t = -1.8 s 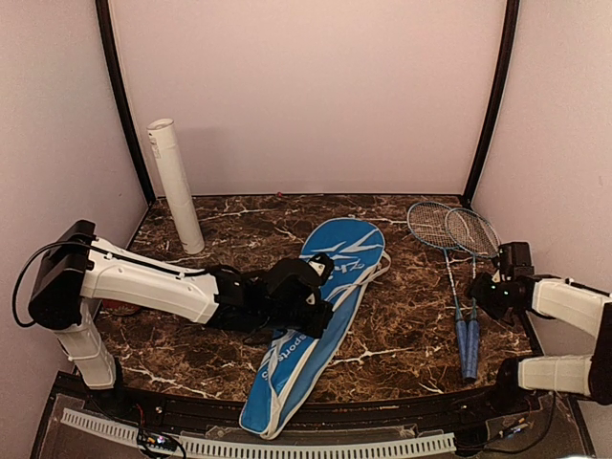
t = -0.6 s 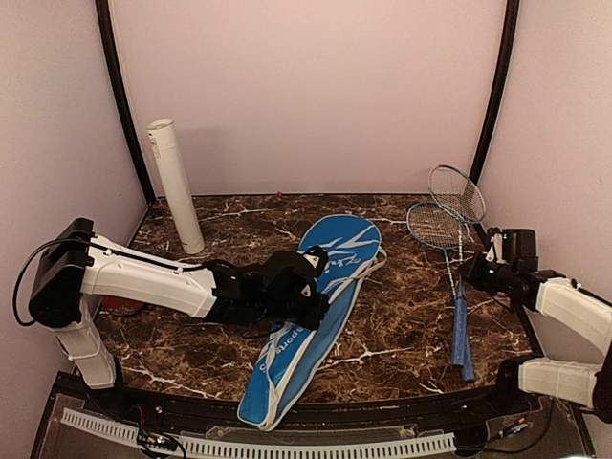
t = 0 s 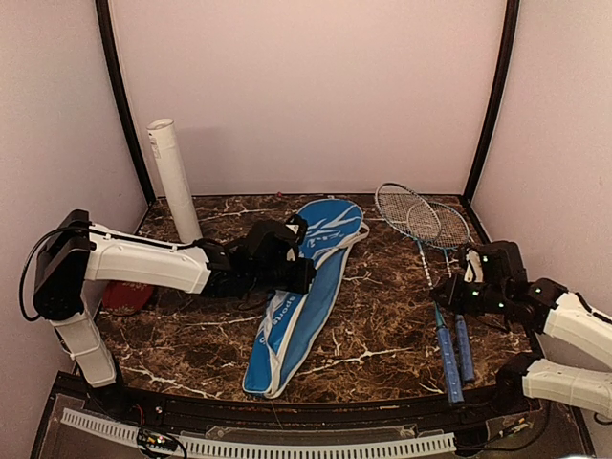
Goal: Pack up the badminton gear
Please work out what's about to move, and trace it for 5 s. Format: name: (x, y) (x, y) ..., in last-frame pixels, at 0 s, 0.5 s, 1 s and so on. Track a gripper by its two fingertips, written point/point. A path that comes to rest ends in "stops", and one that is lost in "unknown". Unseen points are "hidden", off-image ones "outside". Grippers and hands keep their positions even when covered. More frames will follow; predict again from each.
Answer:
blue racket bag: (308, 285) (300, 276) (300, 278) (303, 281) (307, 293) (320, 288) (326, 286) (325, 292) (323, 298) stops
blue badminton racket: (427, 274) (413, 315) (400, 317) (387, 329) (359, 323) (356, 300) (354, 288) (353, 294) (352, 299) stops
robot's left gripper: (312, 272)/(313, 272) (306, 254)/(306, 254) (305, 251)/(306, 251) (309, 250)/(310, 250) (337, 270)/(337, 270) (352, 287)/(352, 287) (349, 294)/(350, 294) (343, 301)/(344, 301) stops
robot's right gripper: (431, 293)/(433, 294) (421, 334)/(423, 335) (419, 345)/(420, 345) (403, 350)/(405, 349) (369, 340)/(370, 340) (358, 315)/(360, 315) (360, 301)/(362, 302) (357, 317)/(359, 317) (349, 311)/(365, 314) (367, 329)/(386, 331) (372, 365)/(387, 365)

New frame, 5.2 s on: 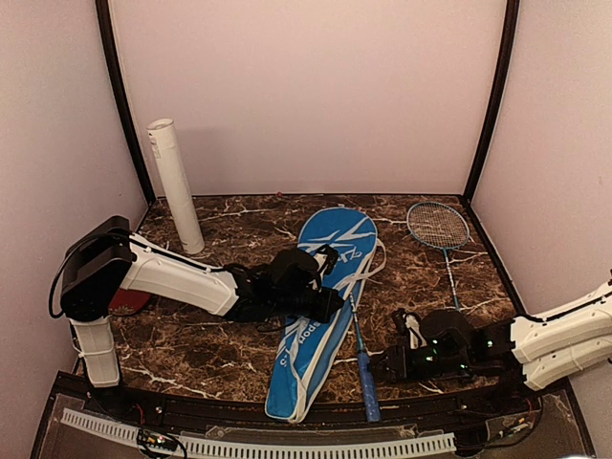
blue racket bag: (323, 298) (323, 298) (314, 301) (310, 298) (308, 296) (307, 293) (306, 291) (304, 289) (301, 286) stops
blue badminton racket: (352, 299) (348, 300) (327, 299) (321, 296) (319, 294) (318, 292) (317, 291) (315, 289) (311, 286) (307, 282) (306, 279)
robot's left gripper: (341, 303)/(341, 303) (341, 303)/(341, 303) (340, 303)/(341, 303) (336, 301)/(340, 303) (323, 304)/(340, 309) (317, 335)/(335, 340) (316, 341)/(326, 344) (319, 340)/(320, 340) (318, 333)/(319, 333) (316, 328)/(317, 328) (318, 324)/(319, 324)
robot's right gripper: (368, 368)/(383, 368) (356, 380)/(364, 380) (340, 372)/(346, 373) (331, 365)/(336, 366) (329, 358)/(335, 359) (328, 359)/(333, 360) (328, 359)/(333, 360) (325, 356)/(330, 357) (320, 351)/(325, 353) (318, 343)/(324, 344) (316, 344)/(322, 345)

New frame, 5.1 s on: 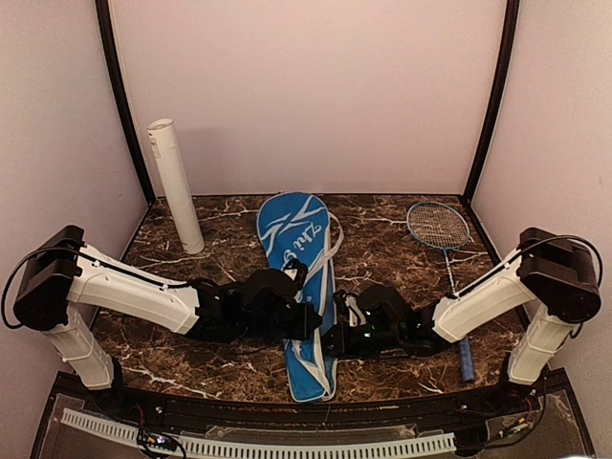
blue racket bag: (300, 281) (323, 276) (329, 285) (325, 284) (324, 284) (323, 284) (323, 284) (323, 284) (323, 284) (323, 284) (319, 278)
blue badminton racket: (450, 277) (450, 277) (450, 277) (450, 277) (450, 277) (450, 277) (450, 277) (446, 277) (440, 276) (433, 277) (414, 295)
robot's left gripper: (320, 322)/(321, 322) (323, 320)/(324, 320) (319, 324)/(320, 324) (310, 320)/(311, 320) (308, 322)/(309, 322) (306, 323)/(307, 323) (307, 323)/(308, 323) (307, 323)/(308, 323) (307, 323)/(308, 323) (307, 323)/(308, 323) (306, 313)/(307, 313)
robot's right gripper: (315, 344)/(321, 345) (309, 338)/(316, 340) (320, 327)/(334, 331) (364, 298)/(388, 304) (424, 294)/(448, 305) (437, 285)/(460, 294) (447, 291)/(461, 298) (439, 289)/(448, 293) (438, 288)/(443, 290) (433, 292)/(434, 293) (414, 314)/(415, 315)

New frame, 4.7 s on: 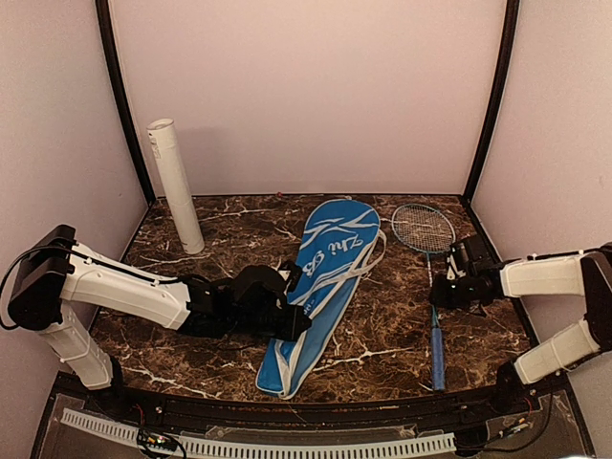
blue racket bag: (323, 284) (317, 275) (308, 265) (298, 258) (296, 257) (299, 259) (307, 266) (312, 275) (310, 284) (308, 288) (306, 289)
blue badminton racket: (430, 281) (405, 302) (387, 325) (383, 343) (377, 347) (368, 345) (359, 333) (353, 312) (334, 297) (330, 293) (327, 290)
robot's left gripper: (308, 322)/(309, 323) (303, 305)/(304, 305) (289, 285)/(290, 285) (270, 270)/(271, 270) (268, 268)/(269, 268) (275, 271)/(275, 270) (293, 283)/(294, 284) (312, 305)/(312, 306) (323, 322)/(324, 322) (326, 333)/(327, 334) (320, 330)/(321, 330)
robot's right gripper: (430, 298)/(432, 298) (406, 319)/(407, 319) (402, 356)/(404, 356) (408, 378)/(409, 377) (408, 386)/(409, 386) (386, 375)/(388, 375) (372, 362)/(374, 361) (364, 333)/(366, 333) (340, 315)/(342, 315) (334, 304)/(336, 304) (331, 299)/(346, 301)

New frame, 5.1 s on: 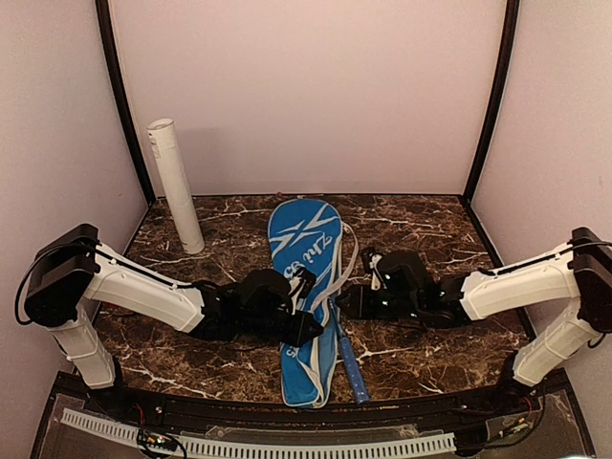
blue racket bag: (306, 288) (306, 287) (306, 287) (305, 286) (304, 285) (300, 283) (300, 281) (302, 279) (306, 275) (308, 273) (312, 283)
blue badminton racket: (326, 289) (326, 288) (326, 288) (323, 288) (318, 286) (312, 281) (309, 279) (309, 278) hidden hidden hidden
robot's left gripper: (319, 328)/(320, 329) (318, 327)/(319, 328) (318, 328)/(318, 328) (317, 328)/(318, 328) (318, 328)/(319, 328) (317, 326)/(317, 326) (317, 322)/(318, 323) (317, 321)/(318, 321) (315, 315)/(316, 315) (311, 310)/(312, 310) (320, 324)/(326, 324)
robot's right gripper: (337, 300)/(353, 301) (359, 349)/(372, 349) (360, 381)/(370, 381) (350, 394)/(356, 394) (333, 383)/(339, 384) (324, 373)/(330, 374) (318, 373)/(323, 374) (310, 372)/(316, 374) (306, 366)/(311, 368) (300, 361)/(307, 363) (314, 354)/(325, 355)

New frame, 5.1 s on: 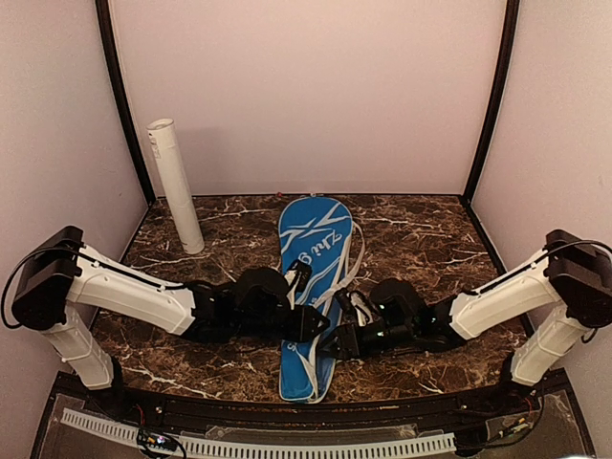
blue racket bag: (313, 285) (313, 285) (313, 285) (312, 285) (311, 285) (307, 286) (303, 290) (299, 293) (299, 293) (299, 293) (294, 297)
robot's left gripper: (319, 323)/(328, 324) (321, 317)/(338, 322) (320, 318)/(342, 328) (324, 317)/(344, 328) (325, 321)/(328, 322) (314, 329)/(315, 329) (307, 336)/(307, 336) (310, 320)/(320, 326) (315, 323)/(330, 331) (311, 326)/(325, 333) (309, 330)/(310, 330)
robot's right gripper: (317, 350)/(331, 349) (357, 331)/(377, 331) (366, 321)/(386, 323) (367, 320)/(386, 324) (370, 318)/(389, 323) (375, 310)/(395, 316) (392, 301)/(409, 310) (398, 292)/(413, 301) (404, 287)/(422, 296) stops

